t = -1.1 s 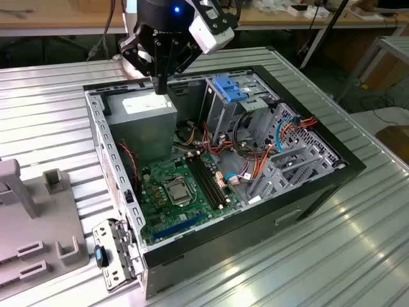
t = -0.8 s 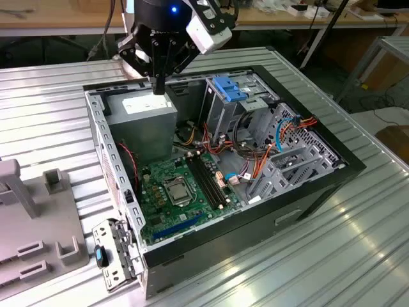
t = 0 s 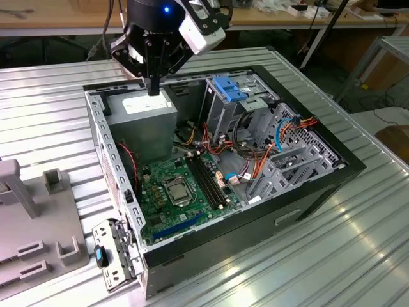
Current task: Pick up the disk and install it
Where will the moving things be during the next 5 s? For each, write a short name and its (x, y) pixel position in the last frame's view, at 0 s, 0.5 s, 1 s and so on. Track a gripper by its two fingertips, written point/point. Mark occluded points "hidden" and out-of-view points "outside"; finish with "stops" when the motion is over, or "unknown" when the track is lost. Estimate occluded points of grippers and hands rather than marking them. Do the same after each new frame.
gripper: (156, 94)/(155, 94) (153, 94)/(152, 94) (148, 95)/(148, 95) (141, 96)/(141, 96) (134, 97)/(134, 97) (129, 98)/(129, 98) (124, 99)/(124, 99) (121, 99)/(120, 99) (117, 100)/(116, 100) (113, 101)/(112, 101) (107, 102)/(107, 102)

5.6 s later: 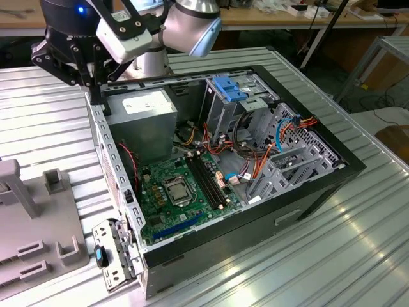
gripper: (101, 103)/(100, 103) (95, 104)/(95, 104) (89, 105)/(89, 105) (83, 106)/(83, 106) (77, 107)/(76, 107) (72, 108)/(71, 108) (64, 109)/(64, 109) (58, 110)/(57, 110) (51, 111)/(51, 111) (44, 112)/(43, 112) (36, 114)/(36, 114)

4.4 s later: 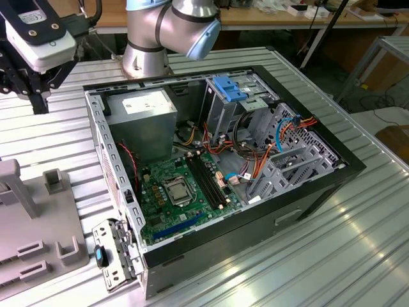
gripper: (46, 112)/(45, 112) (38, 113)/(37, 113) (30, 115)/(30, 115) (23, 116)/(23, 116) (17, 117)/(16, 117) (3, 118)/(3, 118) outside outside outside outside outside

